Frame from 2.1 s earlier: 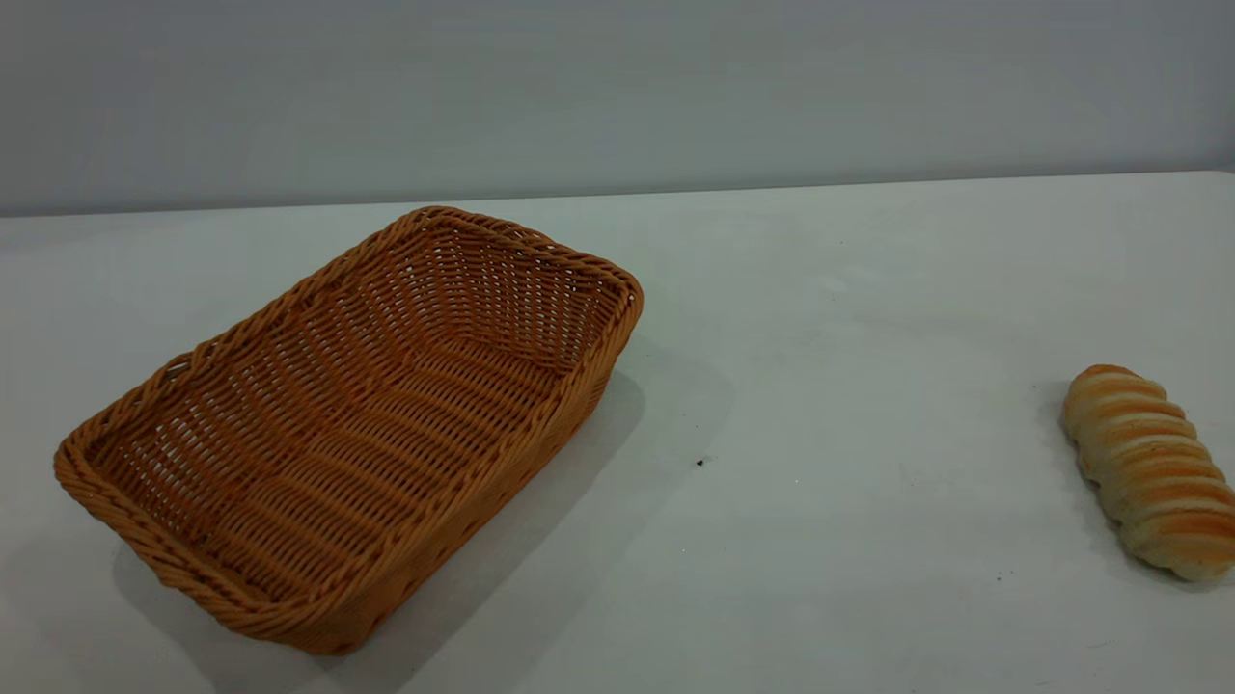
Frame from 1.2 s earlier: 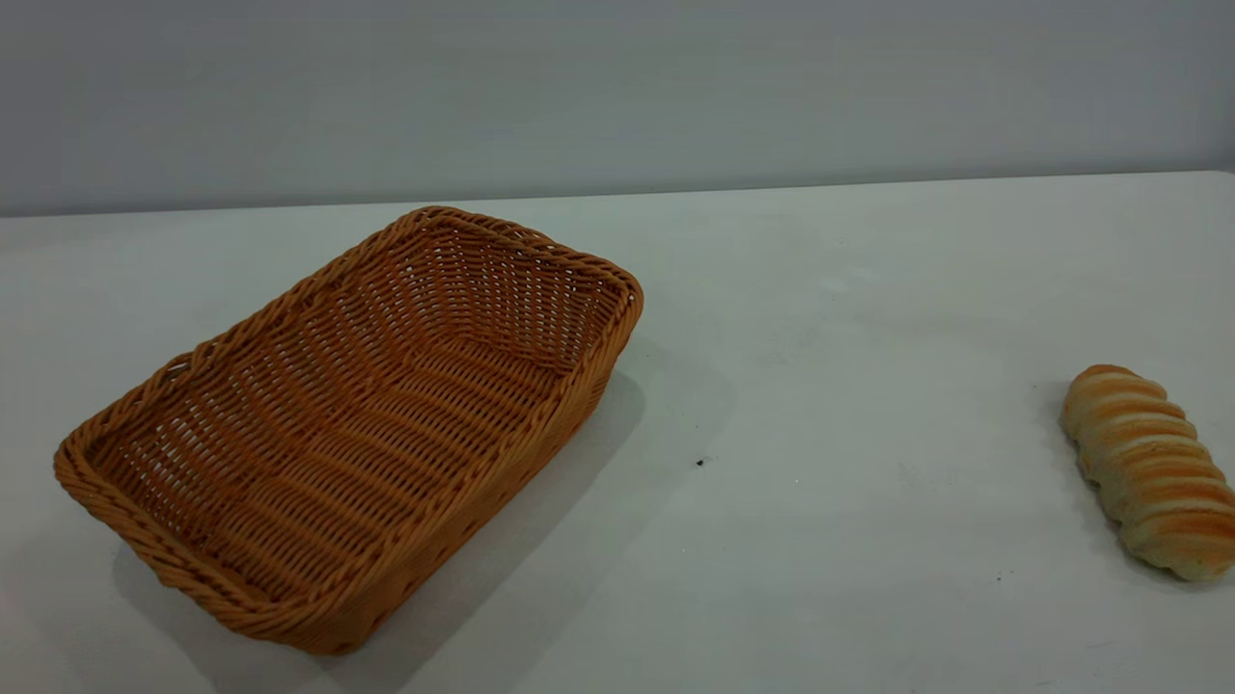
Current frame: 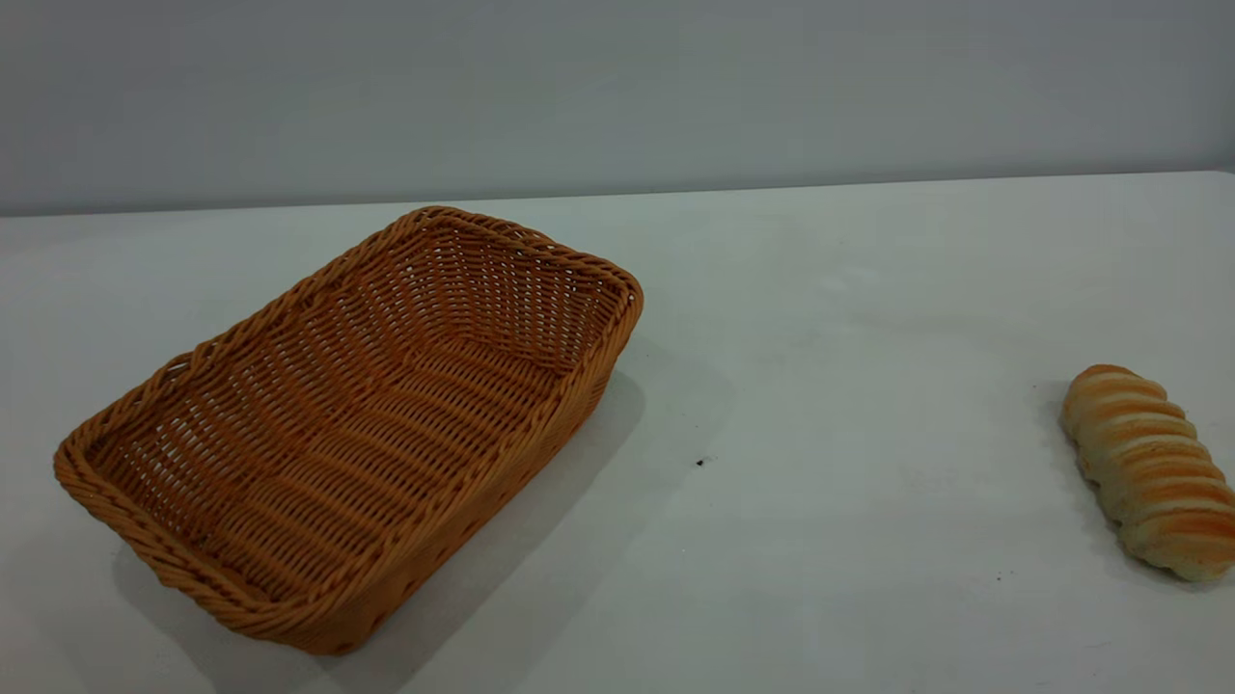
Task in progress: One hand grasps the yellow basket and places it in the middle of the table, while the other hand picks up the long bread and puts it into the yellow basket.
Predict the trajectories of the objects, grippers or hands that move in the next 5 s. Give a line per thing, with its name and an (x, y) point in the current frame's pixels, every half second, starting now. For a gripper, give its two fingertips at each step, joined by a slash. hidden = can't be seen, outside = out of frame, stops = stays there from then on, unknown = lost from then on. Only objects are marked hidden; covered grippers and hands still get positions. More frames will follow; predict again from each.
yellow-brown wicker basket: (349, 430) (349, 430) (349, 430) (349, 430) (349, 430) (349, 430) (349, 430) (368, 422) (433, 421) (578, 358) (609, 363)
robot's left gripper: outside outside outside outside outside/(87, 441) (29, 568)/(153, 503) (96, 562)/(205, 500) (149, 572)/(215, 532) (196, 524)/(214, 512) (323, 422)/(339, 411) (371, 398)/(386, 389)

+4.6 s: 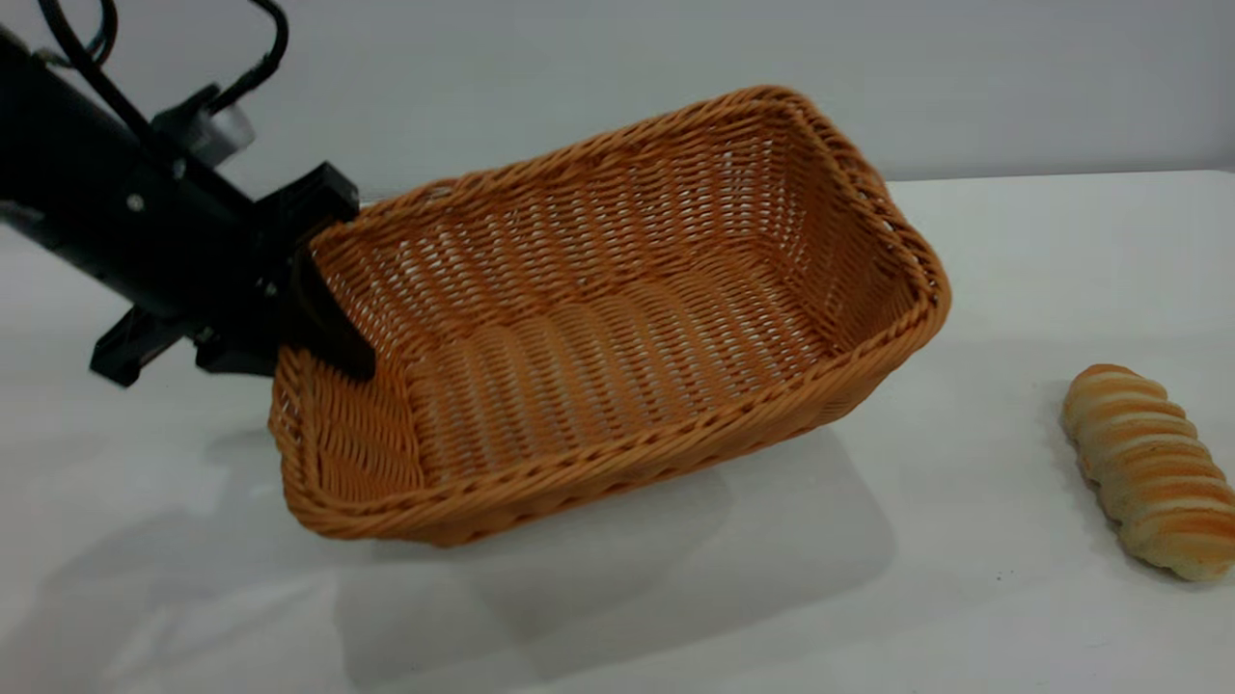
yellow-brown wicker basket: (608, 316) (609, 382) (611, 436) (614, 449) (616, 446) (617, 443) stops
long ridged bread: (1152, 472) (1152, 472) (1152, 472) (1152, 472) (1152, 472) (1152, 472) (1152, 472) (1152, 472) (1166, 476) (1169, 476) (1176, 400)
robot's left gripper: (349, 381)/(364, 370) (374, 411)/(389, 404) (380, 447)/(395, 440) (352, 462)/(435, 422) (353, 394)/(426, 364) (349, 344)/(419, 315) (328, 243)/(398, 213) (261, 117)/(332, 90) outside (53, 18)/(145, 4) (51, 20)/(143, 6)
robot's right gripper: outside outside outside outside outside (1140, 352)/outside (1137, 421)/outside (1125, 473)/(1221, 458) (1126, 492)/(1218, 477) (1169, 498)/(1193, 494) (1194, 434)/(1205, 432)

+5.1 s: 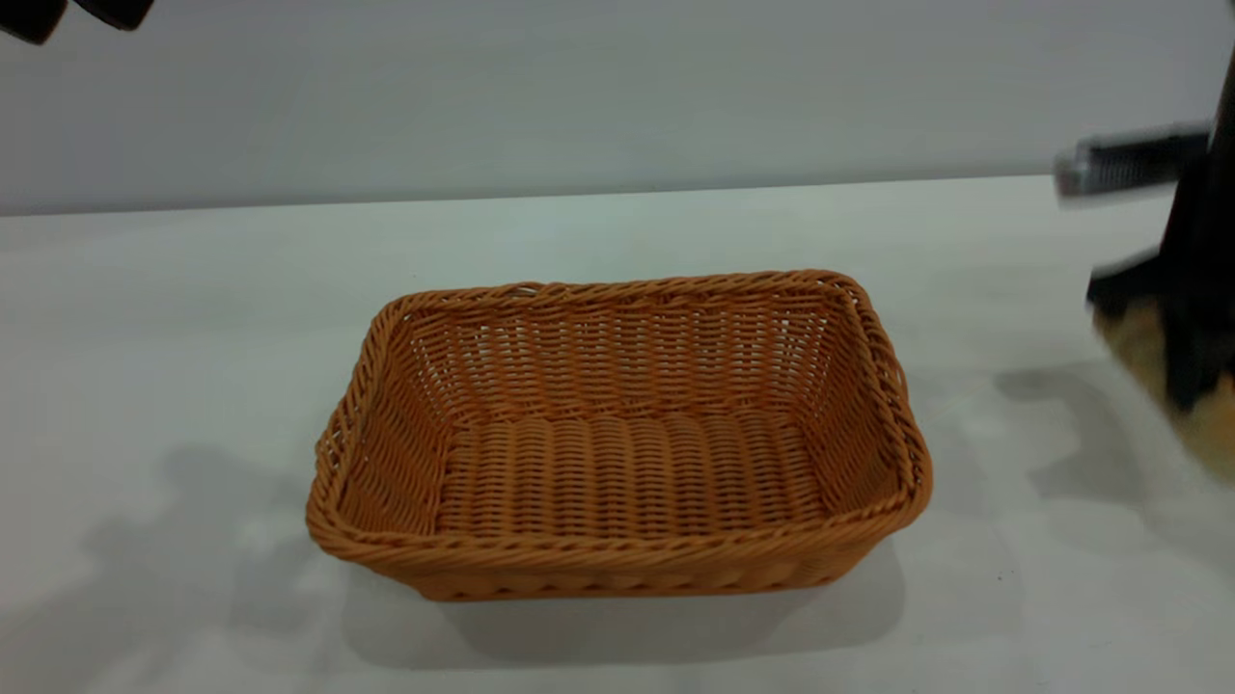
long ridged bread: (1179, 382) (1044, 172) (766, 258) (668, 380) (699, 431) (717, 448) (706, 449) stops
robot's left gripper: (51, 20)/(143, 6) (47, 21)/(140, 8) (43, 35)/(135, 21) (42, 38)/(134, 23) (12, 63)/(104, 55) outside outside outside outside outside outside
robot's right gripper: (1200, 390)/(1212, 388) (1056, 180)/(1066, 178) (770, 289)/(778, 285) (658, 419)/(666, 414) (641, 450)/(695, 411) (671, 417)/(724, 370) (765, 242)/(824, 203) (885, 95)/(949, 51) outside outside outside

